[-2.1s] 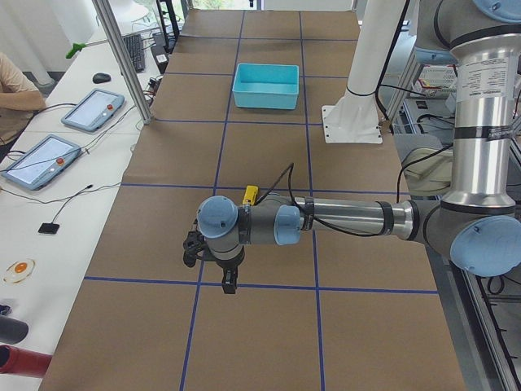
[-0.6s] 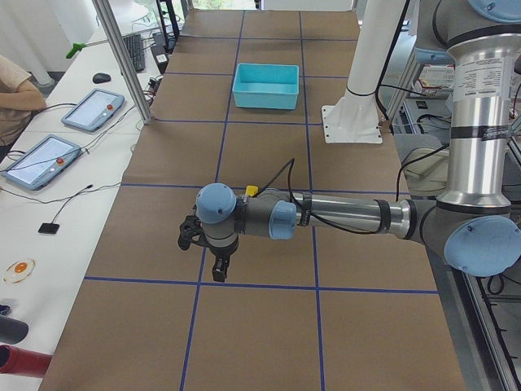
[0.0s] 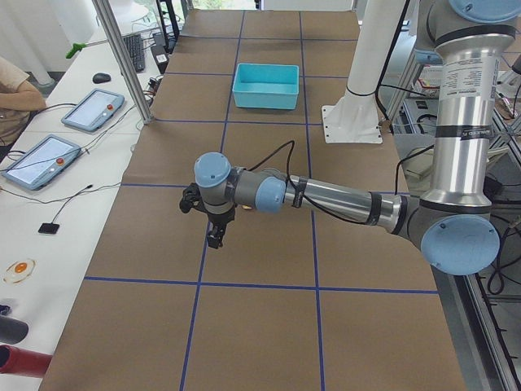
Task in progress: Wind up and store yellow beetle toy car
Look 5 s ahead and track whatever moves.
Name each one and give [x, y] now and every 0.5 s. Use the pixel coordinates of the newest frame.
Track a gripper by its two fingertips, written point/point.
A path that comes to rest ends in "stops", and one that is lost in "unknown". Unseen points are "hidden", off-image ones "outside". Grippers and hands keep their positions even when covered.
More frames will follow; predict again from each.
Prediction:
robot's left gripper: [220, 234]/[233, 212] [224, 189]/[241, 174] [237, 163]/[256, 154] [249, 159]/[269, 158] [244, 168]/[265, 172] [247, 178]/[268, 181] [246, 182]/[267, 186] [245, 185]/[265, 189] [246, 188]/[265, 191] stops

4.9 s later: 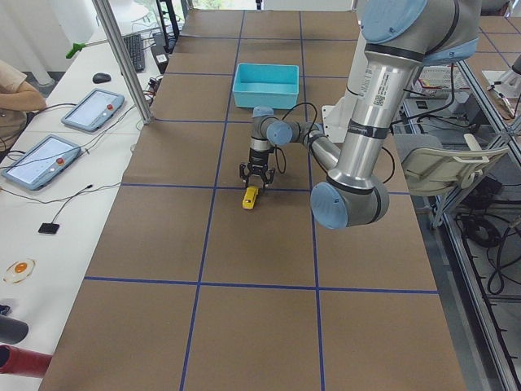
yellow beetle toy car: [250, 197] [251, 197] [250, 191] [250, 184] [250, 182] [251, 182] [250, 182] [250, 182] [248, 184] [247, 186] [248, 189]
robot's left gripper: [247, 189]/[263, 192] [249, 189]/[260, 191] [245, 186]/[256, 188] [243, 178]/[254, 179] [247, 171]/[258, 171] [248, 173]/[259, 173] [247, 172]/[258, 173] [247, 173]/[258, 174] [246, 174]/[256, 175] [244, 176]/[255, 178] [245, 180]/[256, 182]

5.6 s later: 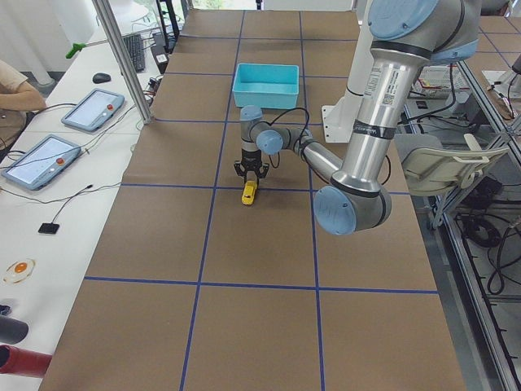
yellow beetle toy car: [249, 192] [250, 196] [251, 200] [251, 203] [252, 206] [252, 209] [252, 213] [252, 216] [252, 218] [255, 211] [264, 181]
robot's left gripper: [246, 184]/[257, 186] [247, 188]/[258, 189] [247, 191]/[258, 192] [248, 194]/[260, 195] [249, 198]/[260, 199] [249, 201]/[261, 202] [249, 203]/[261, 205] [250, 206]/[261, 208] [250, 208]/[261, 210] [248, 209]/[262, 211] [244, 207]/[265, 210]

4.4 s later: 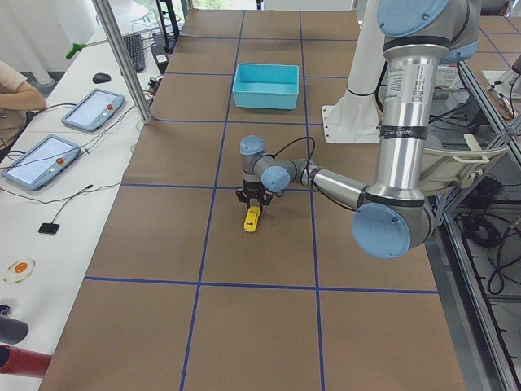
yellow beetle toy car: [252, 219] [262, 188] [271, 158] [281, 127] [283, 119] stops
robot's left gripper: [249, 209]/[261, 211] [244, 207]/[265, 210] [244, 207]/[265, 210] [240, 210]/[262, 213] [230, 217]/[252, 217] [206, 228]/[228, 218] [200, 256]/[216, 235] [207, 279]/[214, 252] [212, 286]/[218, 257] stops
robot's right gripper: [260, 13]/[261, 6] [260, 13]/[261, 6] [260, 13]/[261, 6] [260, 13]/[262, 7] [260, 13]/[261, 7] [255, 10]/[255, 3] [256, 11]/[255, 4] [260, 21]/[256, 15] [274, 35]/[265, 30] [282, 51]/[266, 45] [287, 70]/[269, 66]

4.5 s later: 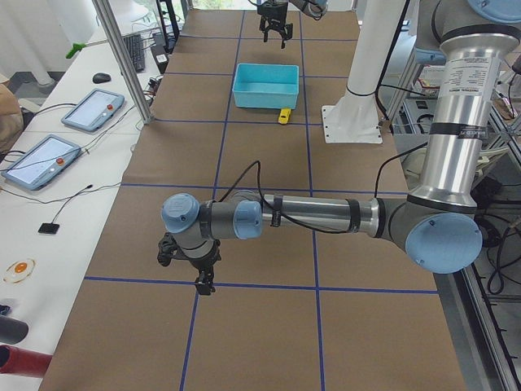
robot's right gripper: [282, 51]/[266, 45] [287, 71]/[269, 67] [297, 92]/[279, 90] [299, 100]/[282, 98] [297, 108]/[280, 105] [295, 114]/[277, 112] [292, 113]/[275, 111] [294, 114]/[277, 112] [295, 115]/[278, 112] [296, 117]/[279, 114] [293, 118]/[282, 116]

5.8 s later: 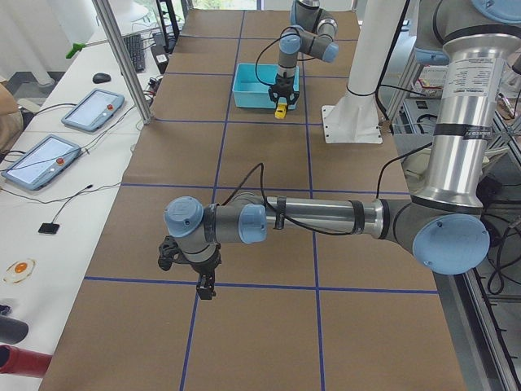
yellow beetle toy car: [281, 110] [273, 92] [265, 75] [266, 80] [267, 87] stops
robot's right gripper: [287, 114]/[278, 112] [273, 84]/[264, 83] [266, 67]/[258, 66] [270, 85]/[262, 85] [272, 89]/[264, 88] [276, 91]/[264, 91] [277, 86]/[260, 85] [262, 61]/[245, 57] [245, 25]/[233, 17] [238, 13]/[235, 6] [245, 19]/[244, 12]

